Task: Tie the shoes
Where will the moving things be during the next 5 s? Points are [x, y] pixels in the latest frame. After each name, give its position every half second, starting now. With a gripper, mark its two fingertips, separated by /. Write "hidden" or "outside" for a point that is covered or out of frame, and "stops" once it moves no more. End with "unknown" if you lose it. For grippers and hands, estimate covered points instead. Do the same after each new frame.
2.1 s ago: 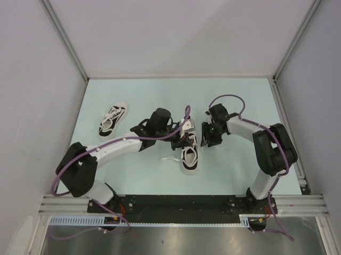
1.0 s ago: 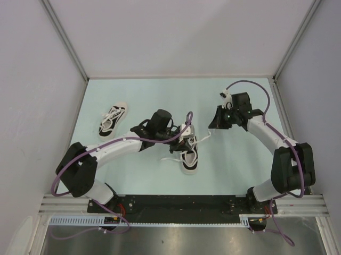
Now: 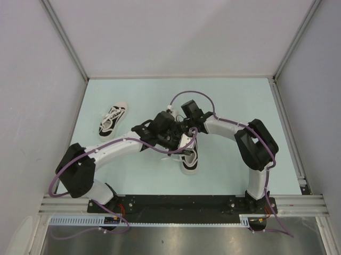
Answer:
robot's left gripper: [190, 154]/[190, 154] [190, 143]/[190, 143] [193, 134]/[193, 134] [196, 133]/[196, 133] [197, 133]/[197, 133] [192, 131]/[192, 131] [189, 133]/[189, 133] [181, 127]/[184, 129] [167, 134]/[168, 138] [173, 148]/[172, 152] [173, 145]/[172, 151]
robot's right gripper: [166, 147]/[167, 146] [183, 125]/[187, 125] [208, 117]/[210, 117] [194, 138]/[195, 132] [181, 140]/[181, 135] [194, 132]/[196, 126] [198, 134]/[200, 127] [198, 135]/[201, 127] [202, 132]/[206, 124] [204, 132]/[208, 125] [205, 133]/[210, 126]

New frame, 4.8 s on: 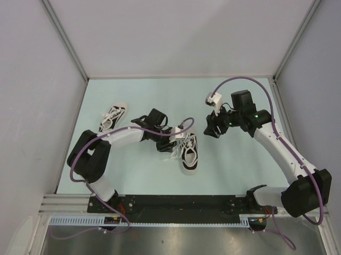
robot's left gripper: [172, 145]/[172, 151] [174, 148]/[172, 152] [177, 152]/[175, 155] [170, 157]/[168, 163] [168, 159]/[166, 164] [168, 161]/[168, 161] [174, 162]/[172, 166] [171, 155]/[170, 157] [173, 156]/[171, 160] [176, 155]/[174, 160] [178, 160]/[175, 164]
robot's right gripper: [204, 133]/[209, 125] [206, 133]/[211, 126] [207, 134]/[212, 127] [209, 134]/[214, 127] [209, 135]/[214, 127] [209, 134]/[214, 127] [209, 134]/[214, 127] [210, 134]/[215, 127] [210, 135]/[216, 128] stops

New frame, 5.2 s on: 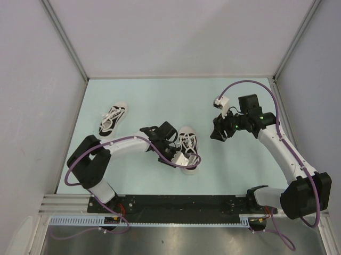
robot's left gripper: [177, 161]/[174, 166] [176, 164]/[174, 166] [179, 162]/[179, 162] [198, 154]/[198, 154] [206, 157]/[205, 159] [172, 146]/[170, 152] [173, 156]/[170, 160] [175, 157]/[173, 159] [175, 158]/[175, 158] [183, 154]/[183, 154] [184, 149]/[184, 149]
robot's right gripper: [211, 137]/[216, 130] [212, 136]/[217, 129] [213, 135]/[218, 129] [214, 135]/[219, 129] [214, 136]/[220, 129] [214, 136]/[219, 129] [212, 136]/[217, 130] [213, 136]/[218, 130] [213, 136]/[218, 130] [208, 138]/[211, 133] [193, 145]/[196, 140]

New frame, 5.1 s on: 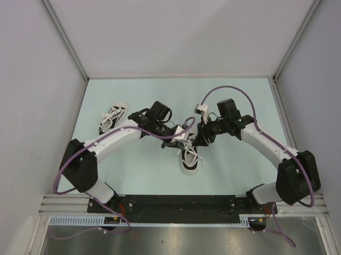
robot's left gripper: [184, 149]/[184, 149] [184, 149]/[184, 149] [180, 155]/[180, 155] [179, 155]/[179, 155] [179, 154]/[179, 154] [183, 149]/[183, 149] [182, 150]/[182, 150] [182, 150]/[182, 150] [182, 151]/[182, 151] [186, 149]/[186, 149] [185, 152]/[185, 152]
robot's right gripper: [192, 144]/[194, 140] [192, 140]/[194, 138] [191, 141]/[192, 140] [187, 142]/[188, 141] [192, 136]/[194, 135] [190, 140]/[191, 140] [189, 142]/[190, 141] [188, 142]/[190, 141] [191, 139]/[191, 139] [192, 139]/[192, 139] [188, 140]/[189, 139]

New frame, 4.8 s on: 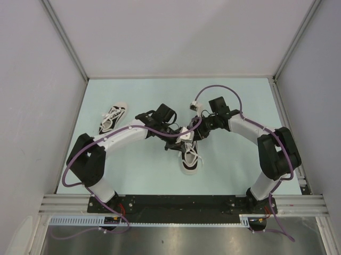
robot's left gripper: [186, 152]/[186, 152] [185, 152]/[185, 152] [185, 152]/[185, 152] [185, 152]/[185, 152] [185, 152]/[185, 152] [185, 152]/[185, 152] [194, 148]/[194, 148] [196, 144]/[196, 144] [192, 140]/[192, 140] [190, 143]/[190, 143] [189, 142]/[189, 142]

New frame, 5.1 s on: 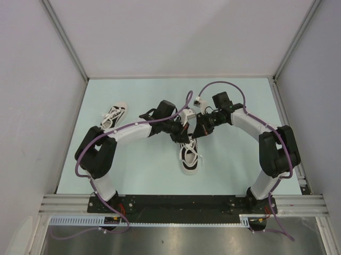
robot's left gripper: [189, 142]/[189, 142] [190, 140]/[190, 140] [189, 141]/[189, 141] [193, 142]/[193, 142] [195, 141]/[195, 141] [195, 141]/[195, 141] [194, 141]/[194, 141] [185, 142]/[187, 143] [173, 137]/[176, 139] [175, 143]/[181, 144] [175, 146]/[178, 146]

